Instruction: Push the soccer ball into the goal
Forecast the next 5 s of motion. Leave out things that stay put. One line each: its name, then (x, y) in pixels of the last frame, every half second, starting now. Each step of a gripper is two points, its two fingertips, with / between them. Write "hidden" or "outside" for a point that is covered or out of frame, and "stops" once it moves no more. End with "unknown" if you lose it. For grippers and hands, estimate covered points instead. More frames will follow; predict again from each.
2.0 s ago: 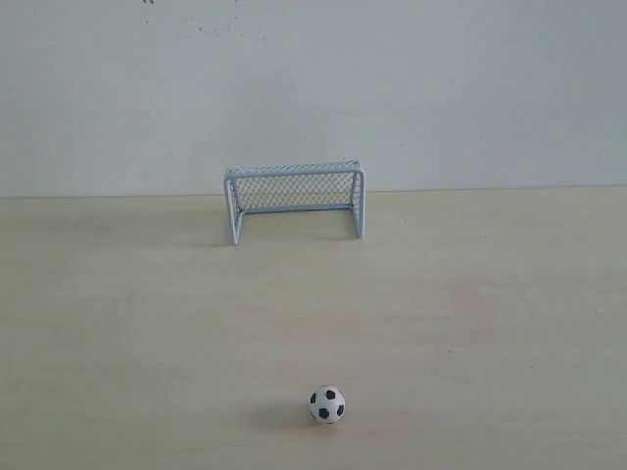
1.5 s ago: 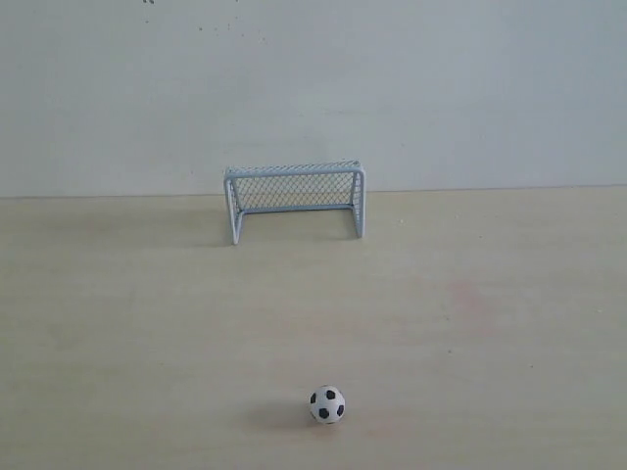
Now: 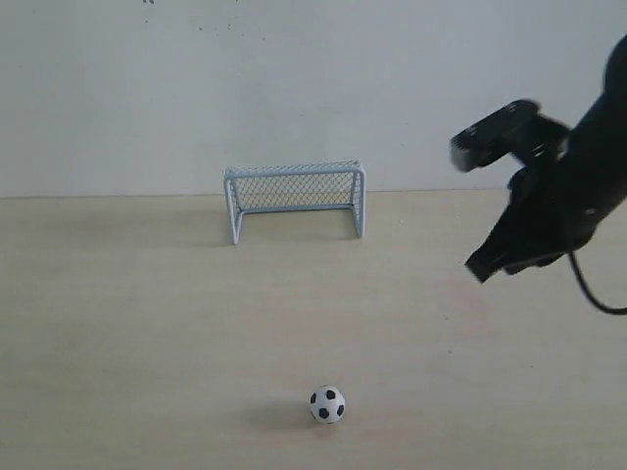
small black and white soccer ball: (327, 404) (327, 404) (327, 404) (327, 404) (327, 404) (327, 404) hidden (322, 337) hidden (332, 246) (346, 280)
robot's right gripper: (507, 255)/(507, 255) (387, 331)/(387, 330) (355, 372)/(355, 372) (344, 383)/(343, 383) (326, 399)/(326, 399) (333, 430)/(333, 430) (330, 446)/(330, 445) (340, 435)/(340, 434) (345, 263)/(345, 262) (490, 270)/(490, 269) outside

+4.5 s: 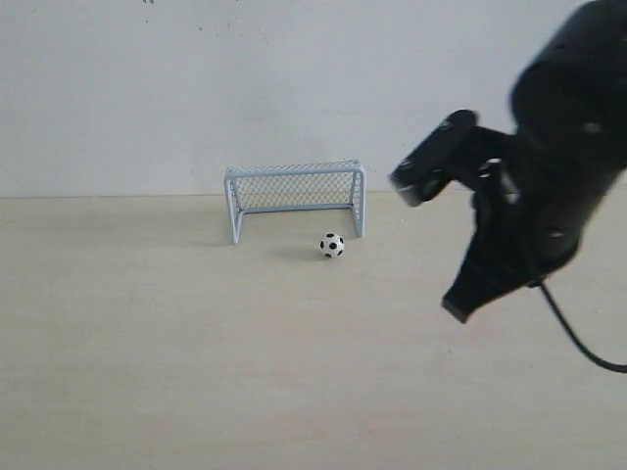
small black and white soccer ball: (332, 246) (346, 280) (355, 326) (350, 390) hidden hidden hidden hidden hidden hidden hidden
robot's right gripper: (490, 270)/(490, 269) outside outside outside outside outside outside outside outside stops

